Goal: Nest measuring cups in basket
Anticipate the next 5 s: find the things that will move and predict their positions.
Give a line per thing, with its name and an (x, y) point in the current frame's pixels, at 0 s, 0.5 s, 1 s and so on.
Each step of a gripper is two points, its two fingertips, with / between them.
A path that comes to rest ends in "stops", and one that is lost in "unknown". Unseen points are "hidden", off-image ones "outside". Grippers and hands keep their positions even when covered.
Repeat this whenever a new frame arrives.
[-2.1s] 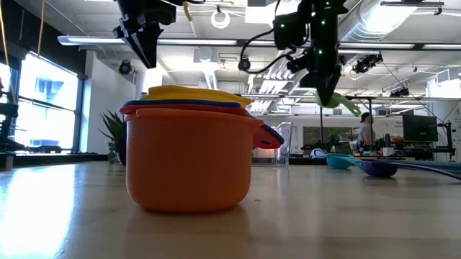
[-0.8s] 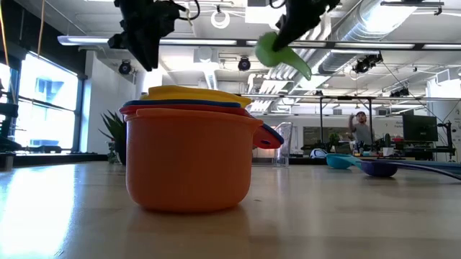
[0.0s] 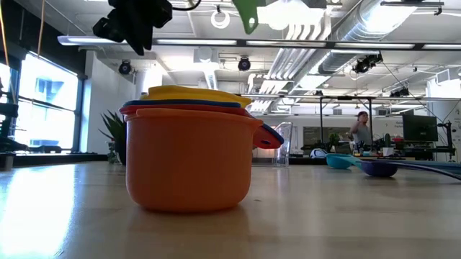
orange measuring cup: (192, 158) (192, 158) (192, 158) (192, 158) (195, 158) (201, 159) (223, 159) (256, 158) (262, 158) stops
red measuring cup: (197, 146) (197, 146) (197, 146) (197, 146) (201, 146) (207, 147) (228, 148) (260, 149) (266, 150) stops
blue measuring cup: (197, 137) (197, 137) (197, 137) (197, 137) (201, 137) (207, 138) (228, 140) (260, 143) (266, 143) stops
yellow measuring cup: (198, 121) (198, 121) (198, 121) (198, 121) (202, 122) (208, 124) (229, 128) (260, 134) (266, 135) stops
green measuring cup: (236, 1) (215, 14) (242, 45) (263, 58) (270, 62) (268, 60) (270, 60) (275, 62) (272, 66) (267, 72) (267, 77)
robot's left gripper: (142, 56)/(148, 51) (138, 51)/(145, 47) (131, 43)/(138, 38) (106, 47)/(115, 37) (100, 96)/(109, 80) (111, 126)/(122, 112) (172, 140)/(184, 132) (194, 130)/(204, 125) (171, 64)/(179, 57) (180, 28)/(188, 19) (179, 29)/(187, 21)
robot's right gripper: outside outside (254, 59)/(253, 59) (273, 61)/(273, 61) (275, 67)/(274, 67) (273, 65)/(272, 65) (273, 65)/(272, 65) (277, 67)/(277, 67) (284, 44)/(283, 44) (280, 67)/(279, 66) (285, 89)/(283, 88)

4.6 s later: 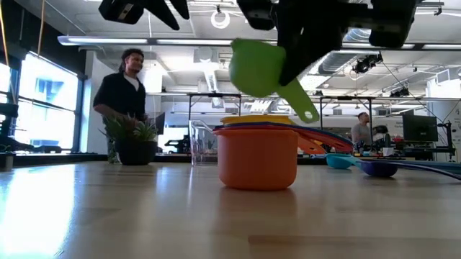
green measuring cup: (266, 73) (267, 78) (265, 86) (264, 107) (266, 130) stops
robot's left gripper: (179, 29)/(186, 20) (179, 29)/(187, 21) (179, 29)/(187, 21) (179, 29)/(187, 21) (177, 29)/(185, 21) (157, 60)/(161, 56) (169, 78)/(171, 76) (172, 86)/(174, 85) (170, 90)/(172, 90) stops
robot's right gripper: (281, 81)/(280, 81) (286, 88)/(283, 87) (288, 89)/(278, 87) (286, 90)/(274, 87) (275, 81)/(267, 78) (273, 60)/(273, 61) (309, 61)/(312, 61) (319, 86)/(324, 87) (317, 121)/(323, 122) (325, 152)/(331, 152) (332, 163)/(334, 163)

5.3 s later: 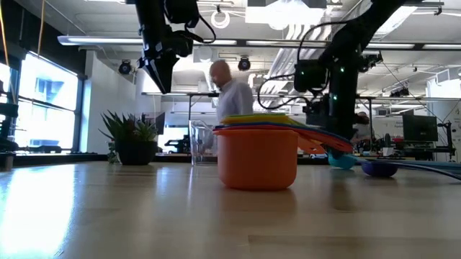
teal measuring cup: (346, 160) (330, 124) (311, 89) (274, 67) (259, 79) (261, 92) (264, 112) (266, 125) stops
robot's left gripper: (165, 93)/(168, 93) (153, 92)/(154, 91) (143, 87)/(144, 85) (134, 79)/(136, 77) (133, 77)/(136, 74) (133, 78)/(136, 75) (133, 78)/(136, 75) (132, 77)/(135, 74) (136, 76)/(137, 73) (150, 76)/(150, 72) (156, 78)/(157, 74)
robot's right gripper: (334, 159)/(334, 159) (315, 120)/(315, 120) (301, 83)/(301, 83) (269, 46)/(269, 46) (272, 67)/(272, 67) (276, 89)/(274, 88) (281, 90)/(271, 87) (287, 102)/(281, 101) (351, 124)/(349, 121) (386, 132)/(388, 132) (372, 141)/(377, 143)

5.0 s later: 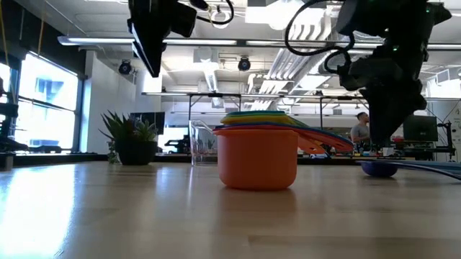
purple measuring cup: (390, 169) (390, 169) (390, 168) (353, 131) (300, 93) (263, 77) (264, 85) (264, 92) (266, 106) (267, 120) (267, 120)
robot's left gripper: (156, 78)/(157, 74) (163, 80)/(165, 77) (164, 81)/(166, 78) (164, 81)/(166, 78) (164, 81)/(165, 78) (163, 81)/(165, 78) (163, 81)/(165, 78) (163, 81)/(165, 78) (163, 81)/(165, 78) (163, 81)/(165, 78) (156, 71)/(157, 67)
robot's right gripper: (372, 141)/(377, 143) (371, 147)/(374, 150) (379, 173)/(381, 172) (345, 139)/(345, 139) (279, 56)/(279, 56) (264, 68)/(264, 68) (278, 80)/(276, 80) (277, 97)/(275, 97) (278, 95)/(275, 95) (276, 98)/(263, 95) (309, 110)/(303, 108)

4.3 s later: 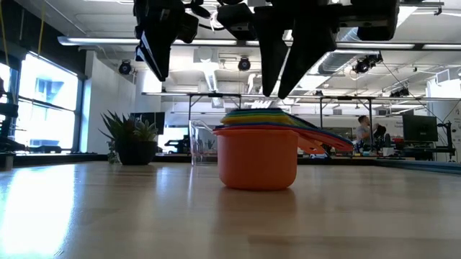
orange measuring cup: (262, 158) (262, 158) (262, 158) (262, 158) (262, 158) (262, 158) (265, 157) (269, 157) stops
red measuring cup: (266, 150) (266, 150) (266, 150) (266, 150) (266, 150) (266, 150) (269, 149) (272, 149) stops
blue measuring cup: (266, 143) (266, 143) (266, 143) (266, 143) (266, 143) (266, 143) (269, 143) (273, 143) stops
yellow measuring cup: (266, 135) (266, 135) (266, 135) (266, 135) (266, 135) (266, 135) (269, 135) (274, 136) (278, 136) stops
green measuring cup: (266, 130) (266, 130) (266, 130) (266, 130) (266, 130) (266, 130) (270, 130) (276, 131) (281, 131) stops
teal measuring cup: (266, 125) (266, 125) (266, 125) (266, 125) (266, 125) (266, 125) (271, 125) (278, 125) (283, 126) stops
purple measuring cup: (267, 120) (267, 120) (267, 120) (267, 120) (267, 120) (267, 120) (273, 120) (280, 120) (286, 121) stops
robot's left gripper: (163, 81)/(165, 78) (161, 77)/(162, 73) (148, 57)/(148, 50) (162, 20)/(163, 9) (195, 54)/(198, 39) (248, 118)/(257, 103) (242, 162)/(250, 154) (234, 170)/(241, 167) (214, 176)/(220, 174) (224, 168)/(232, 163) (253, 156)/(261, 150)
robot's right gripper: (281, 96)/(270, 95) (284, 105)/(277, 104) (310, 112)/(305, 110) (293, 129)/(288, 130) (291, 143)/(285, 144) (298, 143)/(292, 144) (313, 141)/(307, 143) (314, 138)/(310, 141) (332, 135)/(328, 136) (335, 120)/(332, 123) (323, 128)/(323, 130)

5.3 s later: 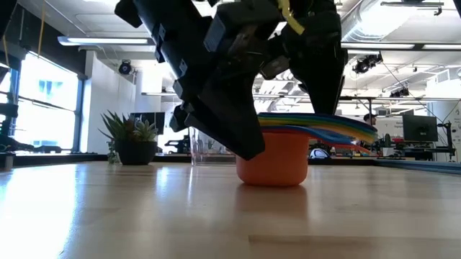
orange measuring cup: (277, 158) (278, 158) (278, 158) (278, 158) (278, 158) (278, 158) (278, 158) (289, 157) (282, 158) (282, 158) (297, 158)
red measuring cup: (279, 150) (280, 150) (280, 150) (280, 150) (280, 150) (280, 150) (280, 150) (290, 150) (285, 150) (285, 150) (298, 151)
blue measuring cup: (281, 144) (281, 144) (282, 144) (282, 144) (282, 144) (282, 144) (282, 144) (289, 144) (287, 145) (287, 145) (299, 146)
yellow measuring cup: (285, 137) (285, 137) (285, 137) (285, 137) (285, 137) (285, 137) (285, 137) (292, 138) (289, 139) (289, 139) (300, 140)
green measuring cup: (287, 132) (287, 132) (287, 132) (287, 132) (287, 132) (287, 132) (287, 132) (292, 133) (291, 134) (291, 134) (302, 135)
teal measuring cup: (290, 127) (290, 127) (290, 127) (290, 127) (290, 127) (290, 127) (290, 127) (292, 129) (293, 129) (293, 129) (303, 131)
purple measuring cup: (293, 122) (294, 122) (294, 122) (294, 122) (294, 122) (294, 122) (294, 122) (292, 124) (296, 125) (296, 125) (305, 127)
robot's left gripper: (254, 157)/(262, 152) (230, 167)/(235, 167) (227, 139)/(229, 137) (231, 101)/(232, 97) (247, 97)/(249, 92) (257, 124)/(260, 120) (270, 148)/(275, 145) (281, 149)/(287, 146) (272, 158)/(277, 155) (288, 147)/(294, 143) (291, 144)/(297, 140)
robot's right gripper: (326, 127)/(327, 130) (337, 130)/(339, 131) (337, 104)/(341, 106) (343, 57)/(348, 61) (357, 103)/(363, 107) (338, 120)/(344, 124) (335, 141)/(342, 145) (329, 138)/(337, 145) (342, 137)/(351, 144) (346, 141)/(355, 146) (337, 145)/(346, 151)

